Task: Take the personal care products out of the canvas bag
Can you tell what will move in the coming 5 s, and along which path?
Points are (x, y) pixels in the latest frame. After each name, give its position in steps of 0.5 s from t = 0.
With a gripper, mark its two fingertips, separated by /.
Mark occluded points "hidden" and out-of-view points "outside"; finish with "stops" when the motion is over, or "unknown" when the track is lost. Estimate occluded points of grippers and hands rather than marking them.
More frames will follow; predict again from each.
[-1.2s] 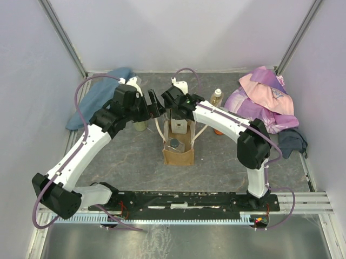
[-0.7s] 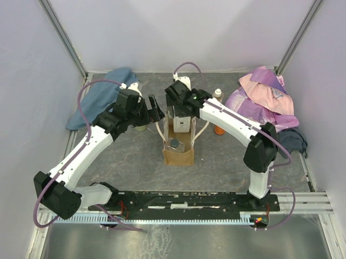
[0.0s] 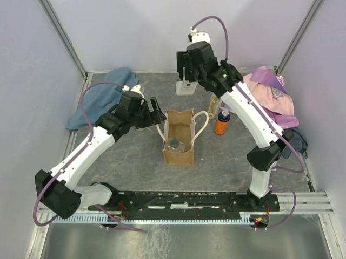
white bottle with dark cap: (186, 82) (191, 89) (190, 96) stops
robot's left gripper: (150, 122)/(166, 118) (161, 125)/(162, 125) (156, 135)/(157, 134) (155, 136)/(158, 135) (153, 137)/(161, 135) (152, 134)/(161, 132) (150, 136)/(160, 133) stops
robot's right gripper: (180, 72)/(198, 70) (185, 79)/(201, 78) (184, 88)/(198, 86) (184, 88)/(201, 86) (176, 74)/(196, 70) (171, 129)/(185, 121) (167, 143)/(178, 133) (170, 150)/(181, 140) (170, 151)/(178, 142) (172, 145)/(179, 137) (171, 142)/(178, 135)

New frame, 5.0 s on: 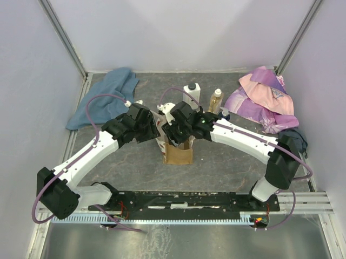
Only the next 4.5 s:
clear bottle with dark cap: (177, 142) (180, 136) (185, 122) (201, 107) (217, 109) (209, 121) (206, 123) stops
robot's left gripper: (150, 138)/(160, 135) (150, 138)/(160, 134) (149, 138)/(159, 135) (146, 139)/(156, 136) (145, 140)/(156, 137) (145, 140)/(156, 137) (145, 140)/(156, 137) (146, 140)/(156, 137) (145, 136)/(159, 132) (128, 114)/(148, 107)
robot's right gripper: (171, 142)/(178, 135) (175, 136)/(182, 130) (179, 120)/(187, 113) (196, 94)/(207, 88) (211, 97)/(222, 93) (205, 108)/(214, 106) (202, 112)/(213, 109) (198, 100)/(217, 98) (202, 99)/(221, 96) (197, 104)/(216, 101)

